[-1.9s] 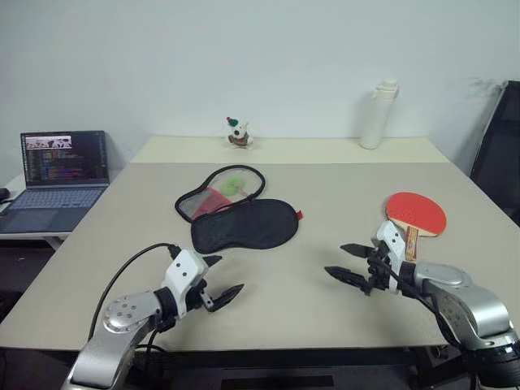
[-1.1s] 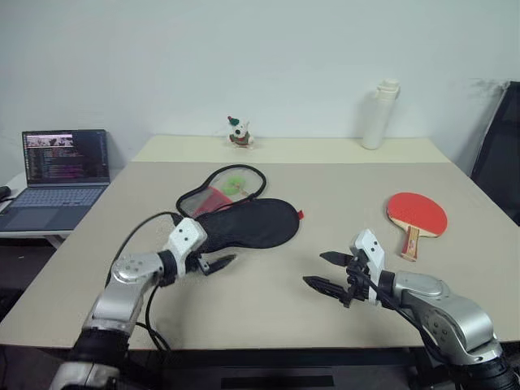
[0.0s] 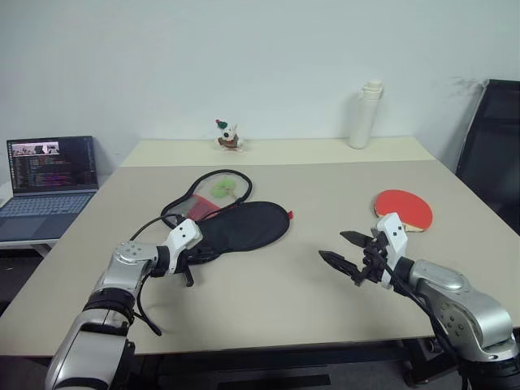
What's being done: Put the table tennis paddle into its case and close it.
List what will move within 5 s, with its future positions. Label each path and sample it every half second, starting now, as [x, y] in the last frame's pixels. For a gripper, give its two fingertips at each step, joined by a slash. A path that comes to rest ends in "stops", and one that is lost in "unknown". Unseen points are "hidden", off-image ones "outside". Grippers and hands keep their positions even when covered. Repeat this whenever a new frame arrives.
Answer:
black and red paddle case: [227, 215] [254, 216] [281, 217] [279, 217] [279, 217] [279, 217] [277, 217] [277, 219] [287, 233] [300, 234] [303, 233]
green zipper charm: [223, 188] [238, 193] [253, 197] [251, 197] [251, 197] [251, 197] [248, 197] [248, 198] [256, 202] [262, 205] [262, 206]
left gripper: [216, 250]/[219, 255] [263, 248]/[266, 251] [310, 245]/[313, 248] [275, 232]/[285, 243] [250, 224]/[261, 237] [229, 218]/[242, 232] [229, 218]/[243, 232] [235, 218]/[249, 235] [249, 222]/[263, 240] [255, 226]/[268, 242] [259, 222]/[272, 240]
right gripper: [340, 233]/[318, 251] [343, 237]/[323, 255] [347, 241]/[327, 258] [332, 237]/[313, 256] [316, 232]/[298, 253] [303, 230]/[286, 253] [289, 235]/[277, 252] [285, 248]/[281, 255] [321, 261]/[320, 266] [347, 253]/[345, 257] [355, 243]/[353, 247]

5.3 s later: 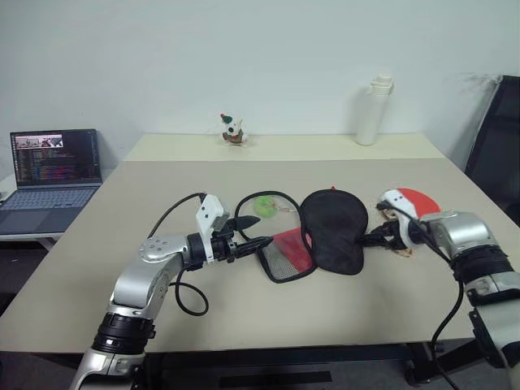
red table tennis paddle: [410, 218] [410, 218] [409, 217] [404, 214] [372, 210] [340, 205] [336, 210] [330, 214] stops
left gripper: [261, 219]/[274, 238] [265, 217]/[276, 237] [269, 214]/[280, 235] [267, 215]/[278, 236] [264, 217]/[275, 238] [262, 219]/[273, 239] [260, 219]/[272, 239] [259, 220]/[271, 240] [259, 220]/[271, 241] [257, 223]/[266, 239] [253, 227]/[259, 238]
right gripper: [357, 238]/[356, 242] [411, 200]/[388, 223] [395, 209]/[384, 229] [401, 221]/[390, 229] [374, 221]/[365, 229] [348, 221]/[340, 228] [343, 227]/[334, 234] [339, 231]/[330, 237] [340, 230]/[326, 238] [342, 228]/[324, 240] [343, 226]/[323, 244]

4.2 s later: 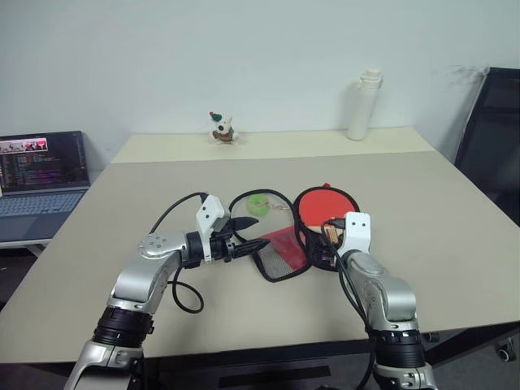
red table tennis paddle: [328, 216] [330, 217] [332, 217] [333, 218] [333, 218] [333, 218] [329, 219] [319, 221] [307, 226] [288, 262] [293, 264]
black and red paddle case: [301, 233] [301, 233] [302, 232] [305, 230] [316, 229] [328, 228] [328, 228] [319, 229] [308, 232] [289, 274] [295, 277]
green zipper charm: [262, 206] [262, 206] [262, 206] [262, 206] [262, 206] [262, 206] [260, 206] [254, 207] [249, 207] [251, 224] [255, 226]
left gripper: [259, 220]/[271, 241] [255, 225]/[263, 239] [252, 229]/[256, 237] [258, 223]/[260, 227] [261, 213]/[263, 217] [264, 203]/[266, 206] [262, 210]/[263, 214] [253, 233]/[254, 236] [246, 256]/[246, 259] [252, 275]/[252, 279] [250, 275]/[250, 279]
right gripper: [341, 230]/[324, 238] [342, 227]/[323, 241] [344, 225]/[322, 245] [348, 223]/[325, 246] [360, 219]/[336, 241] [373, 214]/[347, 235] [363, 225]/[341, 238] [341, 232]/[329, 241] [320, 241]/[316, 246] [299, 284]/[297, 290] [307, 286]/[305, 292]

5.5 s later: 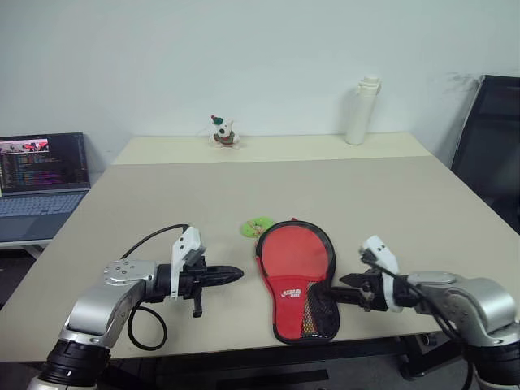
green zipper charm: [258, 227] [258, 227] [258, 227] [259, 226] [262, 226] [276, 225] [307, 223] [338, 222] [352, 225] [348, 229] [343, 232]
left gripper: [244, 271]/[244, 275] [245, 248]/[254, 256] [246, 226]/[264, 238] [246, 222]/[264, 232] [254, 226]/[262, 232] [272, 228]/[274, 232] [303, 226]/[304, 230] [333, 224]/[335, 228] [338, 222]/[342, 229] [313, 213]/[322, 225] [288, 205]/[301, 222]
right gripper: [339, 280]/[320, 292] [333, 263]/[316, 277] [328, 246]/[311, 262] [301, 239]/[285, 257] [288, 243]/[272, 261] [289, 252]/[273, 270] [288, 262]/[272, 281] [287, 273]/[270, 291] [292, 271]/[276, 289] [307, 256]/[290, 272] [321, 241]/[305, 255]

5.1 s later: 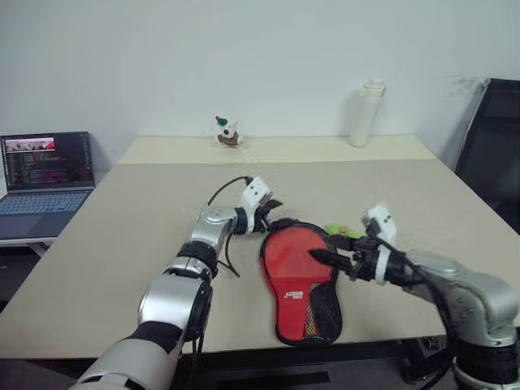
black and red paddle case: [301, 280] [301, 280] [301, 280] [304, 280] [306, 281] [309, 282] [312, 284] [311, 284] [308, 282] stops
green zipper charm: [342, 233] [342, 233] [342, 233] [346, 227] [362, 245] [364, 286] [373, 329] [364, 379] [352, 362] stops
left gripper: [283, 203]/[297, 221] [294, 225]/[305, 246] [301, 239]/[310, 262] [307, 245]/[314, 269] [313, 247]/[319, 271] [323, 247]/[330, 271] [329, 249]/[338, 274] [327, 249]/[336, 274] [323, 248]/[332, 272] [281, 245]/[292, 268] [253, 246]/[267, 269]
right gripper: [324, 238]/[308, 251] [342, 233]/[328, 250] [352, 232]/[339, 249] [350, 232]/[348, 236] [369, 251]/[366, 257] [369, 295]/[365, 301] [379, 338]/[375, 345] [375, 381]/[371, 388] [352, 327]/[349, 354] [354, 251]/[350, 270] [362, 222]/[356, 236]

